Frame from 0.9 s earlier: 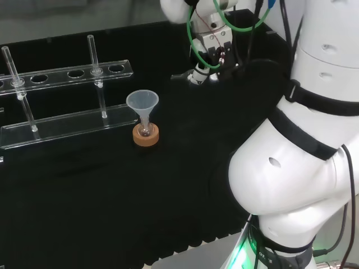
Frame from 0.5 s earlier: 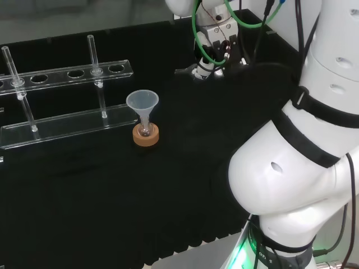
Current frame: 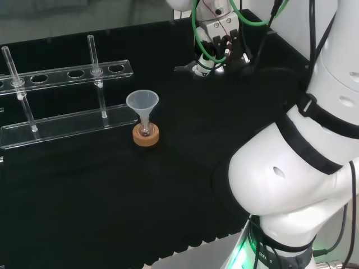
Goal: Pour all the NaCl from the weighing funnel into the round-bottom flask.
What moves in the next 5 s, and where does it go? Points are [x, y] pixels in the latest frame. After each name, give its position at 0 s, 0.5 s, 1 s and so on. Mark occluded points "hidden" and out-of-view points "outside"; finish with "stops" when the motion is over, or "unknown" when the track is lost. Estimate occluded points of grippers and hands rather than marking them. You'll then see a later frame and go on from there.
clear glass weighing funnel: [192, 68] [181, 73] [174, 78] [167, 84] [164, 86] [161, 88] [160, 88] stops
robot's hand: [205, 76] [196, 79] [187, 87] [182, 92] [179, 94] [176, 94] [177, 94] [177, 91] [176, 89] [175, 86] [175, 84]

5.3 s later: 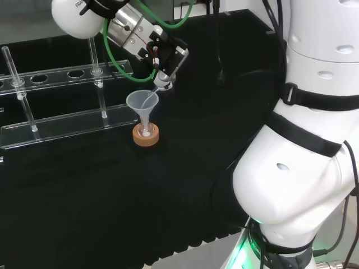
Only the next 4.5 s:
clear glass weighing funnel: [158, 87] [158, 87] [157, 87] [156, 87] [156, 86] [155, 86] [154, 85] [155, 83] [159, 76] [163, 71]
robot's hand: [175, 85] [173, 86] [172, 84] [171, 82] [169, 81] [170, 81] [169, 80] [169, 79] [169, 79] [181, 73]

